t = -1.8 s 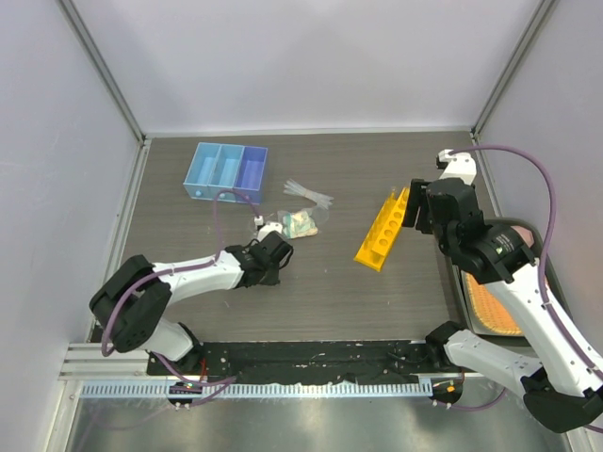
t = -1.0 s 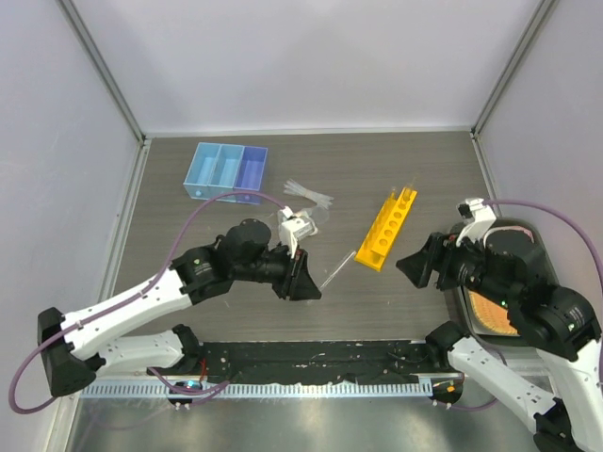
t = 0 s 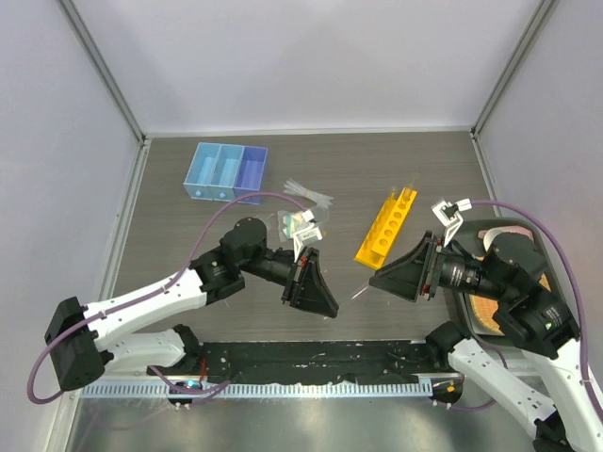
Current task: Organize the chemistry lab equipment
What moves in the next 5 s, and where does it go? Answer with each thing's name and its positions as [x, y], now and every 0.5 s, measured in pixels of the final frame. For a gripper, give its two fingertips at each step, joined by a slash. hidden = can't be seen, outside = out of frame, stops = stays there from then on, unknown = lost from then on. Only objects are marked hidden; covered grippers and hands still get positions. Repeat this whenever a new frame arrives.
clear glass test tube: [367, 286] [359, 289] [356, 282] [366, 240] [397, 205] [402, 197] hidden hidden hidden hidden hidden
robot's left gripper: [337, 309]/[336, 312] [335, 306]/[334, 309] [334, 286]/[334, 303] [258, 239]/[289, 246] [235, 251]/[269, 257] [235, 251]/[269, 259] [239, 249]/[273, 258] [241, 248]/[275, 257] stops
robot's right gripper: [369, 277]/[374, 270] [370, 274]/[372, 270] [368, 266]/[369, 265] [382, 214]/[388, 213] [409, 182]/[415, 184] [411, 177]/[417, 179] [407, 180]/[413, 181] [405, 188]/[411, 190] [401, 199]/[407, 200] [400, 202]/[405, 203] [393, 203]/[413, 206]

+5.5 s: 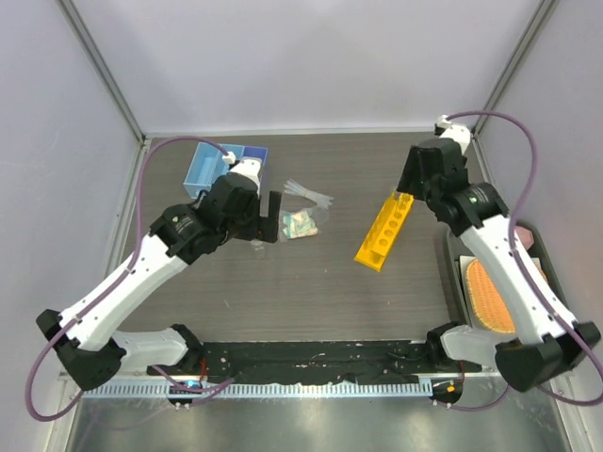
blue three-compartment tray: [226, 172] [226, 172] [227, 173] [228, 176] [230, 180] [232, 183] [243, 207] [257, 228] [264, 236] stops
small clear glass bottle: [257, 244] [257, 244] [257, 244] [257, 244] [257, 244] [257, 244] [258, 247] [262, 262] [265, 270] stops
clear glass beaker: hidden [259, 226] [259, 226] [259, 226] [259, 226] [259, 226] [270, 239] [282, 256] [288, 263] stops
plastic bag of pale items: [298, 224] [298, 224] [298, 224] [298, 224] [298, 224] [298, 224] [305, 231] [316, 239] [323, 242] stops
robot's left gripper: [239, 220]/[276, 226] [209, 193]/[241, 186] [213, 173]/[235, 167] [212, 171]/[231, 166] [216, 183]/[227, 180] [222, 195]/[223, 195] [236, 221]/[237, 221] [245, 247]/[246, 246] [249, 253]/[256, 250] [236, 252]/[265, 244] [233, 231]/[263, 223]
robot's right gripper: [407, 180]/[433, 185] [413, 196]/[440, 201] [400, 204]/[426, 208] [388, 200]/[413, 203] [380, 206]/[404, 208] [383, 208]/[408, 210] [391, 214]/[416, 216] [397, 223]/[421, 225] [386, 232]/[410, 233] [341, 243]/[363, 240] [339, 241]/[361, 238]

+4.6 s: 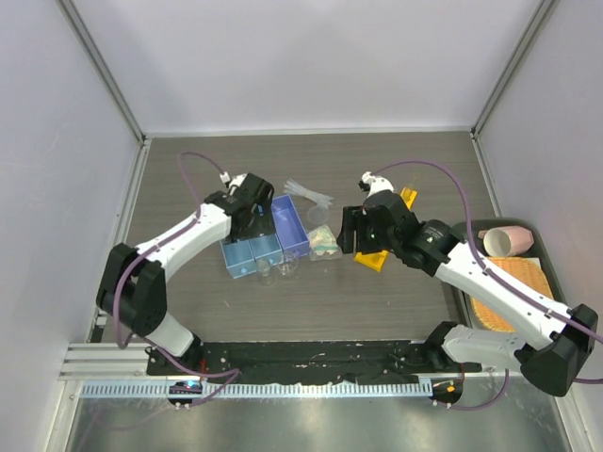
robot's left gripper: [237, 240]/[266, 232] [233, 244]/[264, 237] [249, 268]/[280, 264] [247, 270]/[279, 267] [250, 270]/[277, 266] [246, 275]/[271, 271] [247, 274]/[269, 269] [250, 272]/[267, 269] [248, 268]/[265, 266] [260, 224]/[278, 228] [270, 209]/[284, 220]
robot's right gripper: [339, 241]/[361, 238] [339, 241]/[361, 238] [337, 244]/[359, 240] [342, 248]/[364, 245] [345, 250]/[367, 247] [345, 251]/[367, 247] [345, 251]/[367, 247] [345, 252]/[367, 248] [346, 251]/[368, 248] [353, 251]/[376, 247] [362, 255]/[385, 251]

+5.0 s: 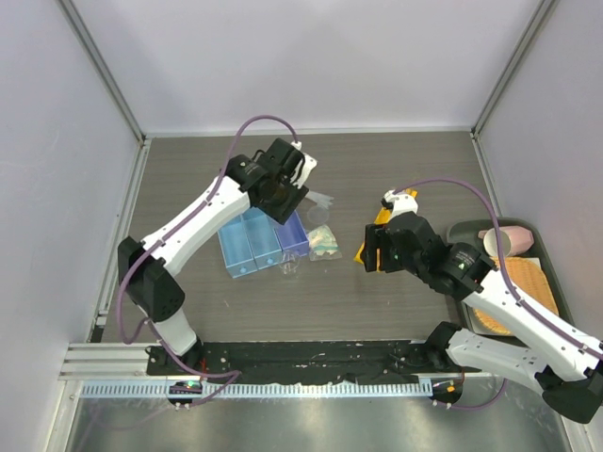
robot's left gripper: [271, 209]/[285, 220] [281, 219]/[292, 230] [282, 227]/[293, 237] [284, 229]/[295, 239] [284, 232]/[295, 241] [285, 227]/[300, 240] [286, 217]/[302, 231] [273, 224]/[292, 233] [263, 267]/[276, 267] [276, 260]/[289, 258] [277, 259]/[286, 258]

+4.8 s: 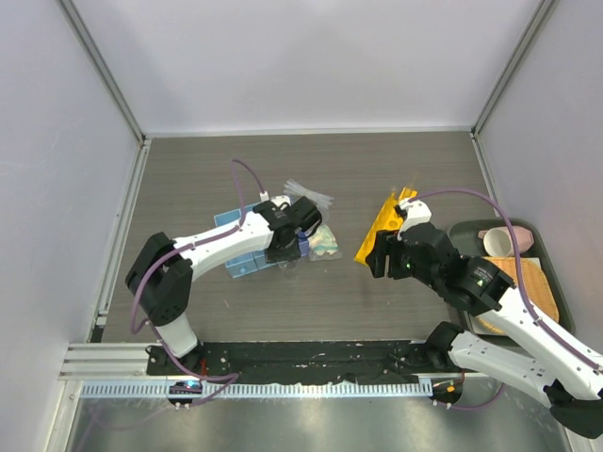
clear glass beaker: [288, 264] [288, 264] [287, 253] [285, 219] [282, 206] [282, 206] [284, 214] stops
robot's left gripper: [275, 260]/[288, 258] [276, 265]/[279, 264] [274, 264]/[275, 264] [261, 208]/[261, 208] [270, 195]/[270, 195] [276, 202]/[276, 202] [276, 214]/[276, 214] [275, 215]/[281, 214] [274, 213]/[280, 212] [272, 210]/[278, 209] [260, 191]/[271, 189]

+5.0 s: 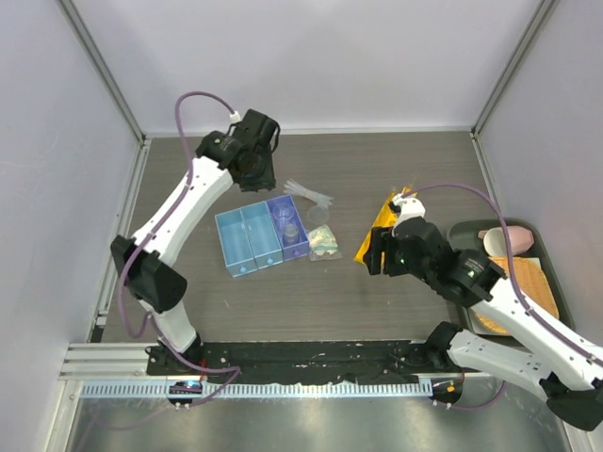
clear plastic funnel: [318, 215] [318, 215] [318, 215] [318, 215] [318, 215] [320, 213] [311, 200] [293, 206] [283, 213] hidden hidden
bundle of plastic pipettes: [308, 193] [308, 193] [308, 193] [308, 193] [308, 193] [308, 193] [302, 189] [297, 192] [296, 196] hidden hidden
robot's left gripper: [258, 189]/[269, 187] [222, 223]/[248, 221] [212, 246]/[247, 242] [215, 246]/[250, 242] [217, 243]/[252, 240] [217, 242]/[252, 240] [216, 242]/[251, 240] [215, 242]/[250, 240] [206, 244]/[241, 241] [200, 249]/[235, 247] [202, 251]/[237, 249]
robot's right gripper: [364, 258]/[387, 255] [328, 216]/[353, 212] [313, 192]/[338, 191] [313, 194]/[332, 193] [316, 197]/[325, 196] [319, 197]/[321, 197] [309, 185]/[312, 184] [295, 186]/[298, 185] [268, 207]/[270, 206] [257, 227]/[260, 226] [262, 232]/[264, 231]

